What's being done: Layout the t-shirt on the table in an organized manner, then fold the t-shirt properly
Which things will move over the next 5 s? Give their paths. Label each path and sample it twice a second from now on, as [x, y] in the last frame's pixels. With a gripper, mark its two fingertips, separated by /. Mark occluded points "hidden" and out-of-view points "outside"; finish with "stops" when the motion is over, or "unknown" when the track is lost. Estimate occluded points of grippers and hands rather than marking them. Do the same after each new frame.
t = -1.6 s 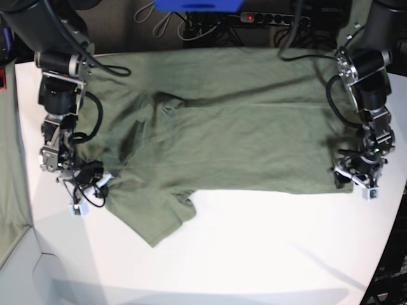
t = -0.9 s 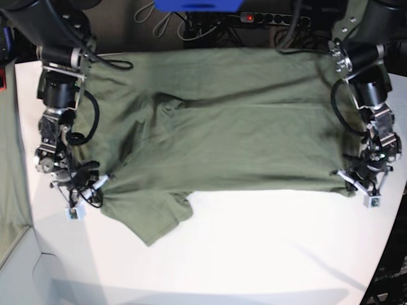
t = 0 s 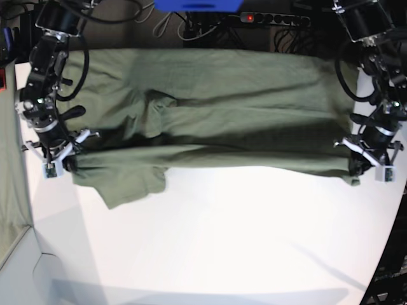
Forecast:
green t-shirt: [207, 114] [208, 106] [209, 98] [210, 90] [210, 96] [207, 110] [202, 121] [201, 114] [202, 113] [203, 113] [206, 112]
robot's left gripper: [353, 175]/[352, 175] [357, 139]/[356, 139] [370, 128]/[369, 128] [372, 114]/[371, 114] [351, 99]/[350, 99] [347, 131]/[346, 131] [344, 140]/[342, 141] [347, 139]/[337, 143] [348, 137]/[338, 141] [350, 135]/[340, 138] [350, 135]/[340, 138]
robot's right gripper: [74, 172]/[73, 172] [76, 141]/[74, 142] [79, 119]/[77, 119] [86, 109]/[84, 110] [96, 94]/[94, 95] [96, 120]/[94, 121] [92, 120]/[78, 124] [63, 135]/[40, 139] [109, 167]/[87, 174] [124, 166]/[104, 171] [115, 169]/[115, 169]

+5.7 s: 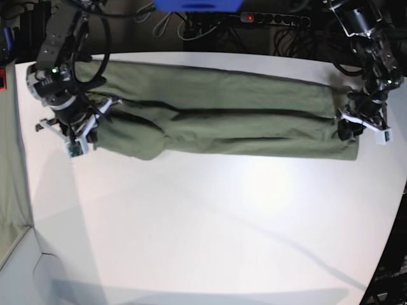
green t-shirt: [210, 111] [213, 110] [216, 108] [217, 108] [217, 108] [218, 108] [218, 108] [218, 109] [217, 111] [207, 114] [191, 113]
robot's left gripper: [352, 131]/[341, 135] [352, 131]/[341, 135] [356, 127]/[338, 132] [362, 123]/[342, 128] [377, 128]/[355, 134] [374, 120]/[353, 125] [371, 115]/[351, 122] [361, 123]/[359, 124] [366, 132]/[364, 133] [316, 141]/[314, 141] [230, 138]/[227, 136]
robot's right gripper: [93, 141]/[92, 141] [86, 117]/[86, 117] [99, 110]/[99, 110] [101, 111]/[100, 111] stops

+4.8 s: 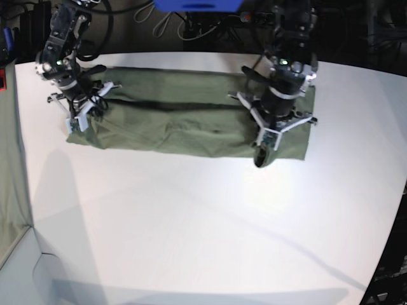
green t-shirt: [194, 113] [188, 113] [181, 113] [179, 113] [179, 113] [179, 113] [179, 113] [177, 112] [175, 111] stops
robot's left gripper: [257, 137]/[254, 136] [209, 132]/[206, 130] [204, 134]/[202, 133] [195, 128]/[192, 127] [194, 128]/[192, 127] [200, 132]/[185, 122] [215, 143]/[203, 137] [196, 113]/[186, 106] [250, 131]/[240, 125] [279, 140]/[267, 137] [279, 142]/[268, 139]
robot's right gripper: [101, 112]/[100, 112] [101, 112]/[100, 112] [101, 113]/[100, 113] [101, 112]/[100, 113] [101, 113]/[100, 113] [101, 112]/[100, 113] [101, 113]/[100, 113] [101, 113]/[100, 113] [109, 109]/[83, 114] [109, 108]/[82, 112] [93, 116]/[67, 117]

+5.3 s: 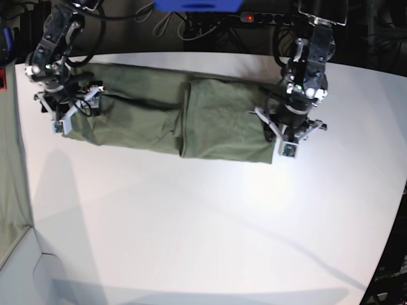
green t-shirt: [173, 112] [174, 119] [179, 125] [192, 125] [204, 124] [216, 124] [220, 122] [223, 123] [228, 124] [232, 124] [236, 123]
robot's left gripper: [280, 143]/[269, 141] [280, 142]/[269, 140] [281, 140]/[271, 138] [281, 140]/[271, 137] [281, 140]/[271, 137] [281, 140]/[271, 138] [283, 144]/[272, 142] [308, 135]/[298, 135] [295, 130]/[285, 130] [296, 129]/[286, 128] [296, 127]/[286, 126]
robot's right gripper: [97, 115]/[72, 116] [103, 122]/[79, 122] [103, 131]/[96, 130] [98, 125]/[94, 125] [131, 140]/[127, 141] [202, 146]/[198, 149] [218, 135]/[215, 138] [219, 138]/[216, 140] [242, 145]/[239, 148] [259, 133]/[256, 136] [275, 127]/[272, 130]

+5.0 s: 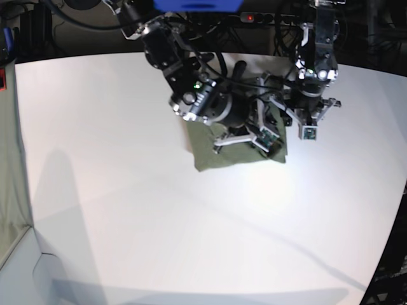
robot's left gripper: [296, 127]/[286, 126] [295, 127]/[285, 126] [295, 127]/[285, 126] [295, 127]/[285, 126] [317, 122]/[307, 122] [337, 114]/[327, 114] [354, 112]/[344, 114] [355, 112]/[345, 113] [365, 109]/[355, 112] [335, 114]/[304, 116] [313, 117]/[287, 121]
robot's right gripper: [275, 127]/[272, 130] [270, 134]/[268, 138] [276, 132]/[273, 136] [291, 130]/[278, 150] [262, 148]/[246, 164] [233, 155]/[226, 160] [213, 149]/[212, 149] [259, 95]/[259, 96] [235, 123]/[234, 124] [223, 122]/[222, 123] [199, 127]/[199, 128]

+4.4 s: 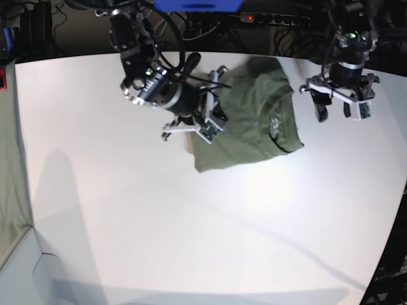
green t-shirt: [241, 119] [241, 119] [241, 119] [239, 120] [232, 127] [218, 126] [200, 120] [185, 119] [183, 122] [184, 126] [182, 133]
robot's left gripper: [343, 116]/[320, 119] [317, 111]/[290, 115] [292, 118]/[267, 120] [284, 136]/[263, 140] [259, 139]/[254, 140] [255, 151]/[251, 150] [218, 165]/[215, 161] [169, 149]/[168, 144] [164, 149]/[164, 143] [163, 188]/[163, 154] [171, 226]/[165, 191]
robot's right gripper: [226, 122]/[225, 123] [204, 127]/[203, 127] [196, 126]/[195, 127] [189, 128]/[188, 128] [158, 142]/[157, 143] [144, 133]/[143, 134] [123, 131]/[122, 131] [81, 130]/[80, 131] [80, 130]/[79, 131] [82, 131]/[81, 131] [88, 131]/[87, 131]

